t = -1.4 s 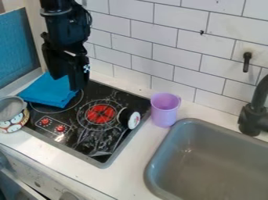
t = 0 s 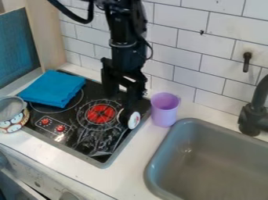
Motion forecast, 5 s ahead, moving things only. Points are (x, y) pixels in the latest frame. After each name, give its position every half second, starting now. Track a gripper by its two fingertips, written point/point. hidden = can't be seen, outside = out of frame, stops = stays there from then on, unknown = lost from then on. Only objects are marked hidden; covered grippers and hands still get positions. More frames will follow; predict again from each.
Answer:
toy sushi roll: (129, 118) (129, 118) (131, 118) (131, 118) (128, 120) (104, 95) (87, 84) (84, 82) (91, 85) (94, 86) (95, 87)
black robot gripper: (109, 97)/(130, 109) (116, 110)/(137, 124) (120, 116)/(141, 129) (120, 116)/(138, 128) (116, 118)/(133, 130) (93, 92)/(110, 103) (76, 83)/(91, 92) (73, 83)/(89, 90) (80, 86)/(94, 93) (85, 90)/(101, 98) (90, 94)/(108, 103)

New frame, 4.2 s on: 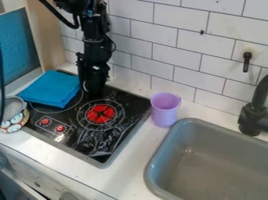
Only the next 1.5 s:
black robot gripper: (83, 87)/(97, 94) (87, 91)/(104, 100) (91, 95)/(110, 105) (95, 99)/(117, 110)

